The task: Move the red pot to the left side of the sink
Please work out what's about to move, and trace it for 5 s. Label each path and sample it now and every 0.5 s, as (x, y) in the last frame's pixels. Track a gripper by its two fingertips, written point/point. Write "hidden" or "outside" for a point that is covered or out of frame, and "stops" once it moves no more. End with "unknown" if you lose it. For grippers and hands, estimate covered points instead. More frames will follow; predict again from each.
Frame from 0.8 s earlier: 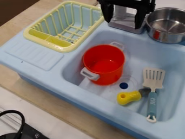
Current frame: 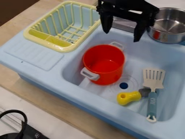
red pot with gray handles: (103, 64) (103, 64) (103, 64) (103, 64) (103, 64) (103, 57) (97, 43) (82, 28) (66, 18) (66, 11) (70, 12)
black robot gripper: (106, 33)/(136, 42) (106, 41)/(134, 51) (107, 59)/(133, 70) (110, 65)/(132, 76) (113, 69)/(125, 76) (115, 63)/(122, 69) (112, 50)/(118, 56) (100, 35)/(105, 40) (84, 22)/(90, 27) (81, 14)/(87, 19) (83, 15)/(88, 19)

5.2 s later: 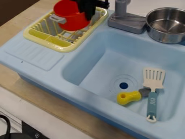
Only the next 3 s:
red pot with gray handles: (73, 14) (73, 18) (67, 18) (67, 19) (69, 26) (70, 27) (71, 28)
black robot gripper: (84, 16)/(89, 20) (80, 23)/(84, 28) (73, 22)/(77, 27) (72, 24)/(75, 29) (71, 28)/(74, 33) (67, 19)/(76, 26) (63, 11)/(79, 20)

